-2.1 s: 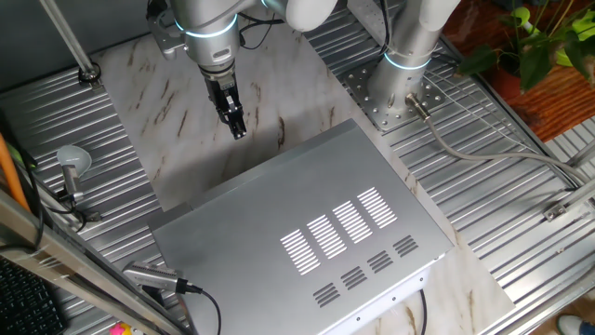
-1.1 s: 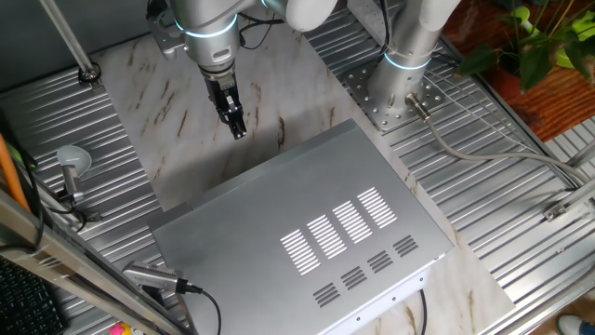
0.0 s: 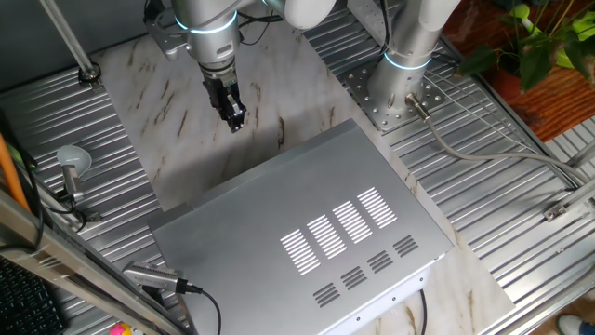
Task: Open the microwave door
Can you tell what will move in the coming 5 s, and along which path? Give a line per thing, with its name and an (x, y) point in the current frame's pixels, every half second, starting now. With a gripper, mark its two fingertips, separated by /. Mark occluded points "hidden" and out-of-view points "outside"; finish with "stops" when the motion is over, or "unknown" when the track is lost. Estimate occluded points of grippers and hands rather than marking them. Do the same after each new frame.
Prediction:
gripper: (234, 130)/(225, 118) (230, 125)/(229, 124) (230, 124)/(230, 124) (229, 124)/(229, 124) (230, 124)/(230, 124) (229, 124)/(229, 124) (230, 122)/(230, 122) (222, 123)/(222, 123) (213, 126)/(213, 126) (212, 130)/(208, 125) (207, 133)/(202, 128)

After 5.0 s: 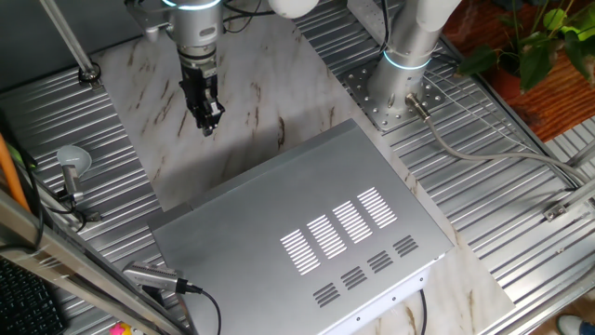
gripper: (207, 133)/(202, 128) (202, 138)/(198, 133) (202, 146)/(197, 141) (200, 158)/(196, 153) (205, 170)/(199, 161) (209, 176)/(201, 164) (209, 176)/(201, 164) (208, 174)/(203, 165) (208, 172)/(203, 167) (207, 174)/(202, 168) (211, 181)/(203, 170)

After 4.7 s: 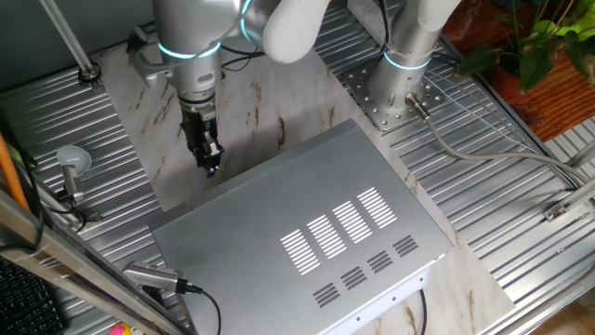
gripper: (209, 174)/(204, 168) (211, 184)/(203, 173) (214, 191)/(206, 180) (215, 198)/(208, 187) (216, 197)/(209, 186) (216, 197)/(208, 186) (216, 199)/(209, 188) (217, 199)/(210, 189) (217, 203)/(209, 193) stops

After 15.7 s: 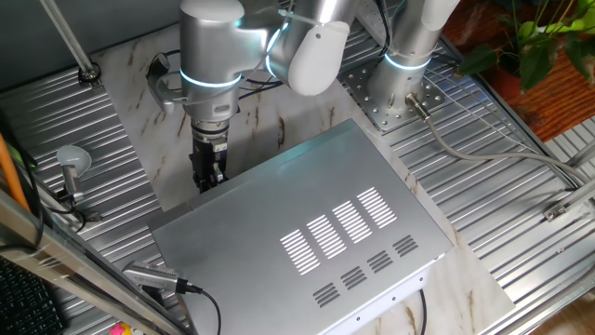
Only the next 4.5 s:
silver microwave door: (272, 171) (270, 169) (269, 167) (266, 165) (265, 164) stops
gripper: (212, 211)/(204, 200) (211, 211)/(203, 201) (209, 204)/(200, 194) (206, 193)/(197, 183) (206, 188)/(197, 178) (205, 182)/(200, 177) stops

